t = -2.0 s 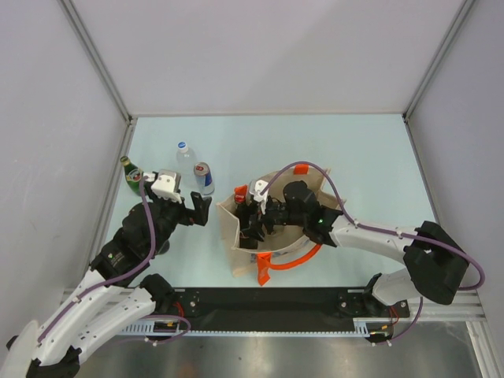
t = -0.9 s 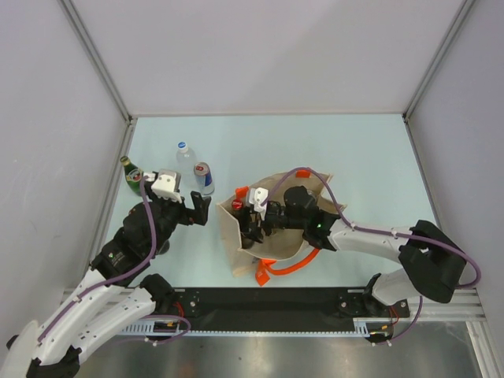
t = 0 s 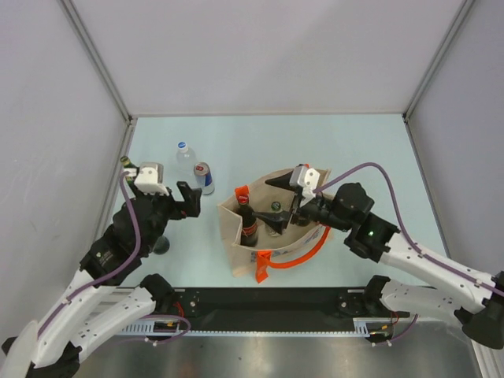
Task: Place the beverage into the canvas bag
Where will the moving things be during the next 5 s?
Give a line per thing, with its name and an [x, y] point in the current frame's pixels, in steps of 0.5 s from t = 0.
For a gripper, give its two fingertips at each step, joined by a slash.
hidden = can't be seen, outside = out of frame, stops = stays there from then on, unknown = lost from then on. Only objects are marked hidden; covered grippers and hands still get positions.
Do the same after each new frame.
cola bottle: [153, 235] [153, 235] [153, 235] [153, 235] [155, 232] [158, 232] [168, 215] [176, 192] [198, 167] [235, 155] [263, 159]
robot's left gripper: [170, 188]/[200, 189] [133, 203]/[165, 191] [122, 220]/[151, 204] [128, 220]/[152, 206] [137, 213]/[146, 208] [144, 209]/[153, 206] [155, 201]/[165, 199] [160, 173]/[170, 173] [181, 126]/[192, 128] [225, 100]/[237, 104] [261, 111]/[272, 118]
robot's right gripper: [253, 211]/[265, 182] [264, 203]/[283, 177] [265, 206]/[284, 180] [265, 209]/[282, 182] [266, 209]/[283, 183] [266, 211]/[283, 185] [266, 211]/[284, 185] [274, 196]/[298, 175] [304, 174]/[336, 170] [328, 175]/[359, 178] [326, 185]/[352, 187]

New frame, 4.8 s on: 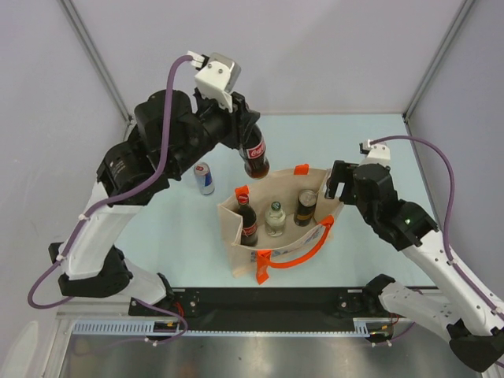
cola bottle: [254, 149] [273, 169] [292, 190] [304, 201] [310, 204] [313, 207] [312, 214] [311, 217] stops
robot's left gripper: [246, 106]/[257, 112] [275, 123]/[286, 130] [302, 154]/[311, 162] [312, 166]/[320, 173] [316, 168]/[324, 175] [322, 177]/[329, 183] [320, 186]/[328, 192] [321, 190]/[328, 197] [320, 193]/[329, 201] [322, 189]/[336, 201] [290, 152]/[319, 171]
robot's right gripper: [329, 181]/[358, 184] [324, 189]/[348, 189] [325, 188]/[347, 189] [331, 193]/[349, 194] [341, 193]/[362, 195] [348, 191]/[371, 194] [347, 192]/[370, 195] [346, 193]/[369, 196] [344, 193]/[369, 196] [344, 193]/[370, 196] [337, 191]/[364, 192]

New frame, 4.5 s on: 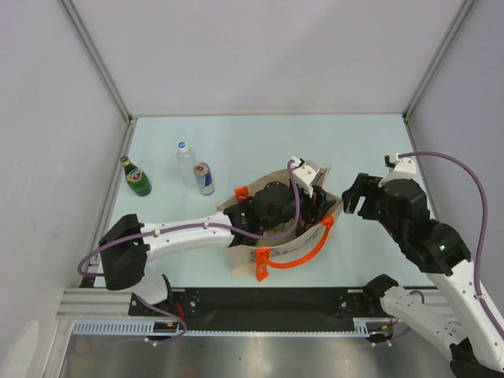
blue and silver can: [204, 178] [204, 178] [204, 178] [204, 178] [204, 178] [204, 178] [203, 181] [205, 170] [219, 143] [263, 133] [288, 181]
robot's left gripper: [321, 189]/[335, 201] [285, 150]/[315, 168] [181, 131]/[214, 130] [190, 167]/[215, 162] [193, 172]/[215, 165] [191, 176]/[211, 170] [194, 178]/[208, 173] [191, 178]/[208, 176] [203, 133]/[222, 135] [247, 122]/[266, 131] [281, 178]/[295, 191]
robot's right gripper: [344, 193]/[369, 196] [336, 190]/[364, 191] [334, 188]/[364, 188] [334, 187]/[364, 188] [332, 187]/[362, 186] [330, 188]/[360, 185] [329, 188]/[359, 185] [326, 190]/[356, 187] [326, 186]/[355, 184] [333, 185]/[362, 185] [342, 185]/[373, 186]

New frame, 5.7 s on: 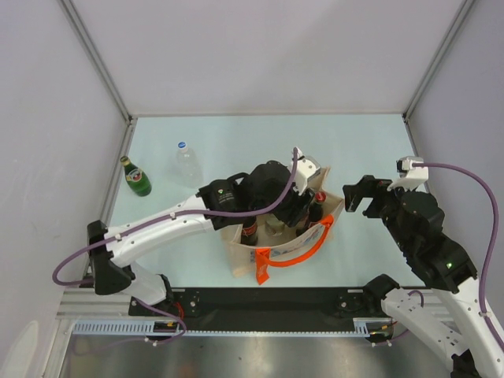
blue and silver can: [298, 211] hidden hidden hidden hidden [291, 230] stops
robot's left gripper: [294, 199]/[307, 213] [293, 208]/[305, 221] [293, 214]/[305, 227] [292, 219]/[304, 232] [293, 215]/[308, 230] [287, 186]/[308, 204] [216, 143]/[250, 154] [125, 158]/[156, 146] [113, 169]/[135, 156] [121, 168]/[136, 158] [124, 166]/[131, 161]

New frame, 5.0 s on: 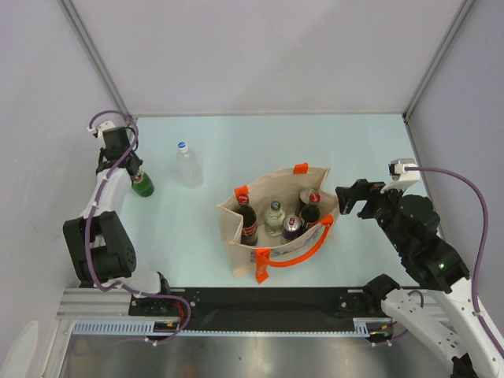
green glass bottle: [139, 178] [164, 190] [171, 204] [176, 204] [186, 190] [208, 159] [244, 157] [265, 177] [280, 195] [286, 204] [289, 207]
robot's left gripper: [125, 166]/[132, 162] [154, 175]/[162, 172] [159, 188]/[168, 185] [166, 189]/[175, 187] [175, 173]/[184, 173] [199, 137]/[209, 139] [246, 123]/[256, 128] [272, 147]/[280, 154] [292, 169]/[300, 176] [295, 183]/[302, 190] [296, 183]/[303, 189]

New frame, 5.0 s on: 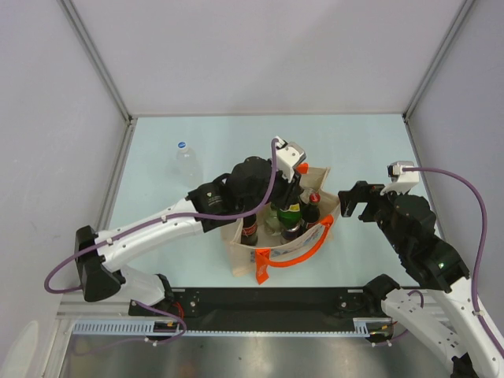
green glass bottle: [289, 207] [277, 214] [273, 224] [276, 229] [275, 232] [271, 234] stops
robot's left gripper: [296, 183]/[303, 190] [281, 191]/[288, 197] [278, 202]/[285, 208] [283, 212]/[289, 219] [281, 217]/[288, 224] [283, 210]/[293, 220] [255, 158]/[282, 174] [167, 137]/[199, 133] [172, 154]/[198, 149] [177, 160]/[196, 155] [179, 160]/[195, 156]

